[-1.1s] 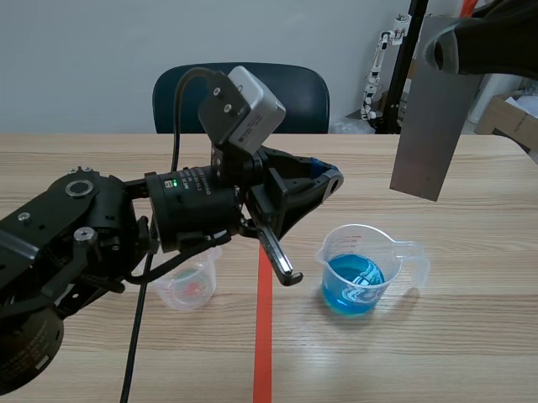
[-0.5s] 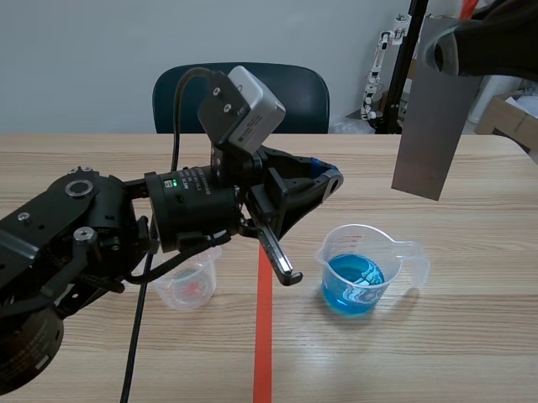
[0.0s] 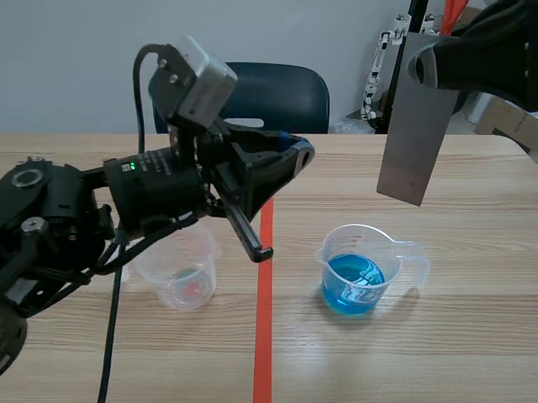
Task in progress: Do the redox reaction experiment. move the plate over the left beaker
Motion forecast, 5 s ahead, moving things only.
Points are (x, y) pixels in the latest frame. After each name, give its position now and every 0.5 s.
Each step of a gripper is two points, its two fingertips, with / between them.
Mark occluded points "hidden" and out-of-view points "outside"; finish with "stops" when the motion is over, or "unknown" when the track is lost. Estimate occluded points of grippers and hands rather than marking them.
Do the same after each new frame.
metal plate with red tab: (421, 111) (389, 113) (293, 115) (234, 130) (175, 144) (115, 159) (122, 159) (125, 160) stops
robot's left gripper: (306, 146)/(306, 146) (234, 155)/(234, 155) (149, 209)/(149, 209) (66, 288)/(68, 289) (26, 310)/(102, 374) (59, 388)/outside outside outside outside outside outside
robot's right gripper: (422, 63)/(422, 62) (389, 69)/(389, 68) (285, 74)/(286, 73) (202, 90)/(202, 90) (124, 113)/(125, 113) (92, 121)/(93, 121) (97, 120)/(98, 119) (100, 124)/(100, 123) stops

